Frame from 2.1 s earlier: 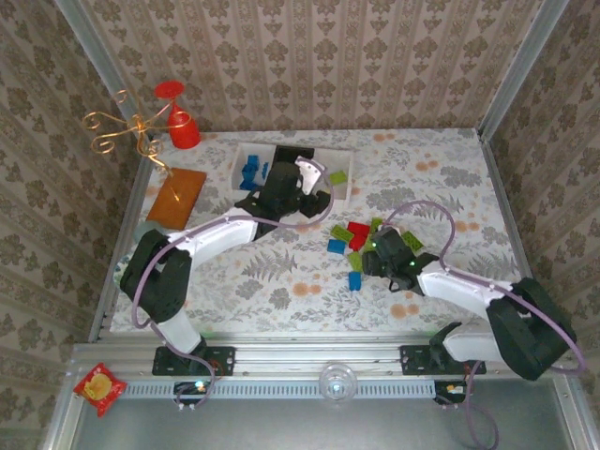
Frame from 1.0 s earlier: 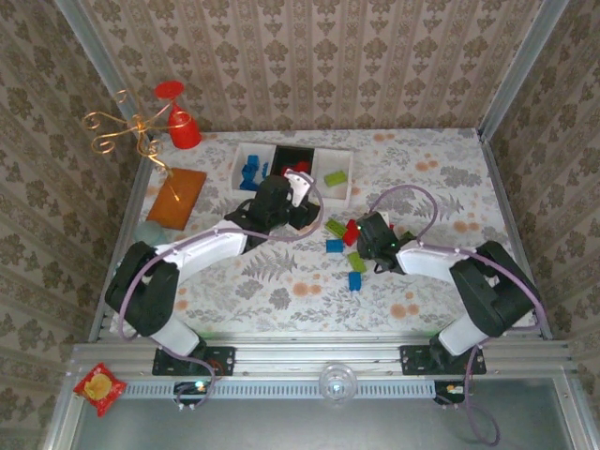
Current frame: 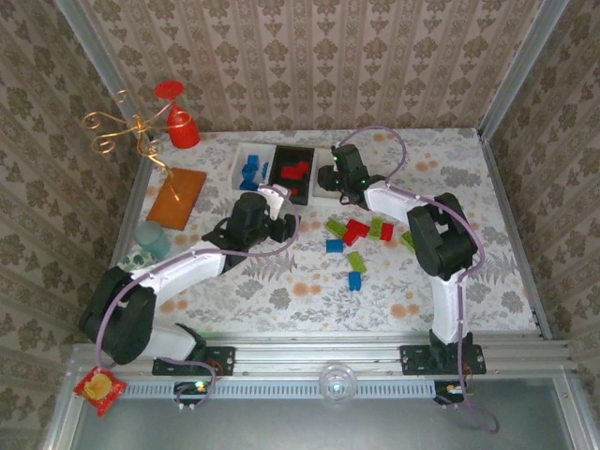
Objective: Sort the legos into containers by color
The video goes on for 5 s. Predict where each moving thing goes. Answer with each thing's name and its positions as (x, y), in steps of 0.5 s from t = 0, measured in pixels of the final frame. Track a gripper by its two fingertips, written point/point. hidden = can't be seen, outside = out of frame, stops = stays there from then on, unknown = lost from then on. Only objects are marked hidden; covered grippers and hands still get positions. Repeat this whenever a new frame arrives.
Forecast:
small red lego brick: (350, 237) (350, 237) (350, 237) (350, 237) hidden hidden hidden hidden hidden hidden (297, 181)
robot's left gripper: (278, 208)/(296, 216) (276, 206)/(295, 215) (288, 219)/(305, 228) (286, 224)/(303, 233) (281, 218)/(298, 227) (278, 220)/(295, 229) (270, 219)/(288, 226) (255, 218)/(274, 222) (254, 216)/(274, 221) (272, 225)/(291, 232) (280, 225)/(298, 234)
robot's right gripper: (324, 175)/(333, 175) (328, 174)/(343, 175) (359, 245)/(378, 243) (351, 249)/(367, 247) (346, 243)/(361, 241) (342, 233)/(358, 230) (336, 224)/(349, 221) (287, 183)/(299, 181) (282, 172)/(299, 169) (337, 211)/(357, 206) (364, 232)/(384, 230)

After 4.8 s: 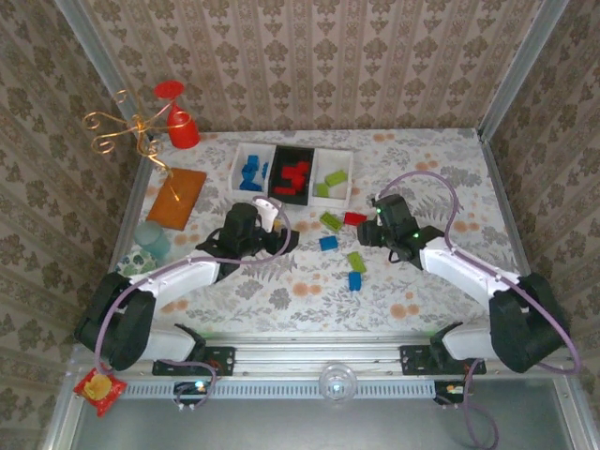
long green lego brick: hidden (377, 220) (374, 218) (374, 218) (372, 216) (372, 207) hidden hidden hidden hidden hidden
robot's left gripper: (279, 224)/(297, 233) (280, 225)/(297, 233) (265, 213)/(285, 221) (266, 216)/(285, 224) (266, 216)/(285, 224) (265, 216)/(285, 224) (265, 215)/(285, 223) (243, 217)/(264, 220) (242, 215)/(264, 219) (250, 219)/(270, 223) (262, 223)/(281, 228)
robot's right gripper: (363, 230)/(384, 228) (374, 233)/(393, 232) (374, 231)/(389, 232) (379, 228)/(394, 230) (380, 235)/(394, 237) (379, 218)/(394, 222) (380, 216)/(391, 218) (297, 187)/(307, 186) (282, 175)/(296, 173) (325, 204)/(342, 201) (356, 226)/(377, 226)

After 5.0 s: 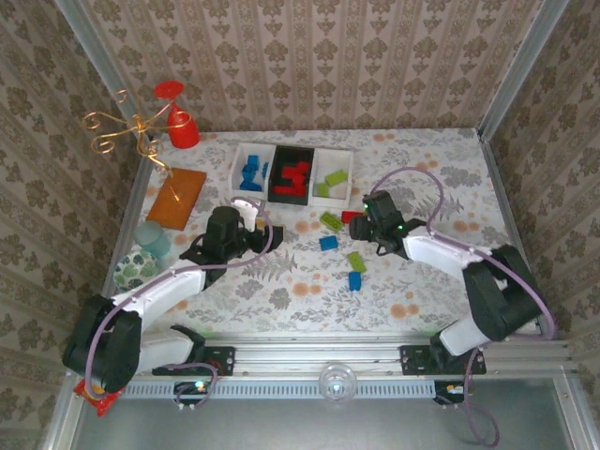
robot's left gripper: (262, 223)/(281, 228) (261, 220)/(281, 227) (261, 220)/(280, 226) (261, 220)/(280, 226) (261, 220)/(280, 226) (261, 219)/(280, 226) (260, 219)/(280, 226) (241, 215)/(262, 218) (240, 216)/(262, 218) (286, 232)/(304, 245) (316, 240)/(326, 258)
robot's right gripper: (356, 226)/(376, 226) (343, 217)/(364, 216) (347, 217)/(368, 216) (348, 220)/(370, 218) (347, 216)/(369, 214) (346, 215)/(367, 213) (350, 221)/(369, 219) (286, 185)/(304, 181) (280, 170)/(303, 165) (348, 192)/(375, 189) (385, 212)/(414, 212)

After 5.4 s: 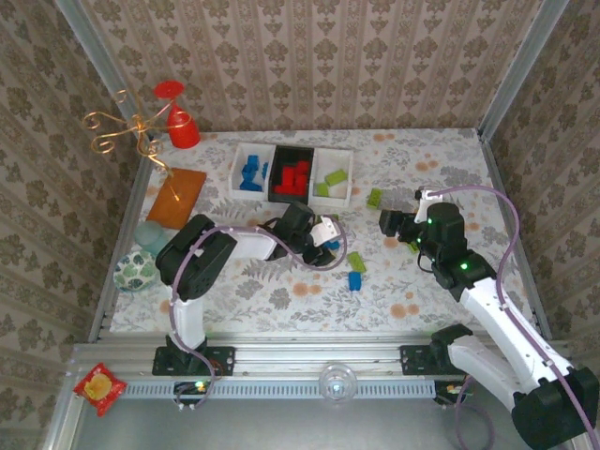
blue lego brick: (331, 244) (298, 213) (275, 191) (265, 184) (255, 177) (257, 177) (257, 177) (257, 177) (257, 177) hidden hidden
blue lego brick: (354, 280) (354, 280) (354, 280) hidden hidden hidden hidden hidden hidden (251, 181) (251, 181)
robot's left gripper: (327, 241)/(333, 256) (321, 245)/(325, 253) (247, 179)/(257, 181) (240, 175)/(256, 176) (243, 189)/(262, 190) (257, 213)/(276, 216) (249, 219)/(269, 223) (220, 216)/(244, 217) (219, 215)/(243, 215) (219, 214)/(243, 215) (237, 217)/(260, 221)
robot's right gripper: (386, 212)/(414, 212) (384, 213)/(411, 214) (355, 232)/(380, 227) (355, 243)/(380, 240) (351, 282)/(376, 277) (346, 282)/(363, 278) (330, 260)/(340, 259) (271, 176)/(280, 175) (248, 164)/(257, 164) (246, 162)/(262, 161) (299, 187)/(321, 182)

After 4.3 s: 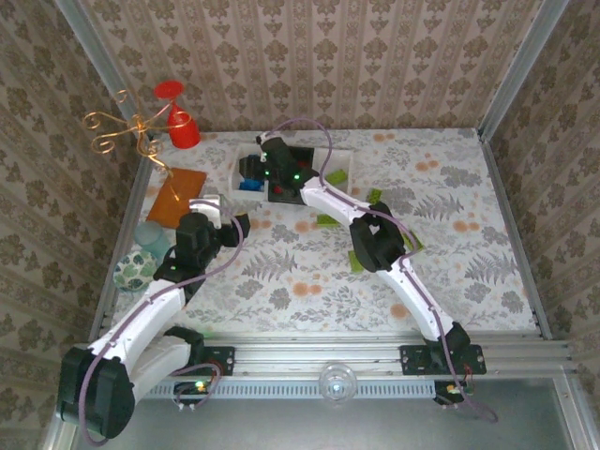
long green lego brick: (327, 220) hidden hidden hidden hidden hidden hidden hidden (336, 182) stops
robot's left gripper: (218, 214)/(243, 215) (231, 215)/(254, 218) (246, 219)/(268, 224) (252, 219)/(273, 226) (252, 219)/(273, 226) (253, 219)/(274, 227) (256, 220)/(277, 228) (275, 223)/(294, 235) (282, 224)/(300, 237) (280, 221)/(298, 235) (278, 220)/(297, 233)
robot's right gripper: (244, 163)/(259, 163) (275, 165)/(292, 163) (312, 223)/(338, 217) (317, 223)/(343, 218) (320, 219)/(339, 216) (322, 184)/(342, 183) (322, 169)/(346, 168) (354, 192)/(380, 191) (365, 195)/(384, 197) (369, 199)/(381, 201) (349, 184)/(359, 184)

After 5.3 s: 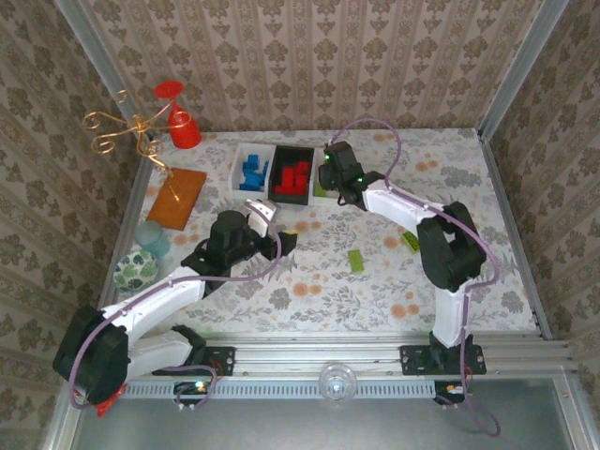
long green lego brick: (412, 242) (412, 242) (412, 242) (414, 242) (416, 241) (418, 241) hidden hidden hidden (332, 182) (332, 182)
robot's left gripper: (277, 219)/(296, 232) (276, 220)/(296, 233) (279, 222)/(298, 236) (279, 222)/(298, 236) (278, 222)/(297, 236) (277, 222)/(297, 236) (271, 219)/(291, 231) (267, 217)/(288, 229) (269, 218)/(290, 230) (286, 228)/(303, 244) (285, 227)/(302, 243)
robot's right gripper: (327, 172)/(337, 171) (327, 176)/(346, 174) (400, 223)/(427, 227) (405, 240)/(430, 243) (411, 245)/(430, 245) (416, 240)/(425, 241) (343, 201)/(352, 199) (320, 177)/(330, 176) (331, 185)/(350, 183) (354, 264)/(375, 260) (347, 266)/(363, 261)

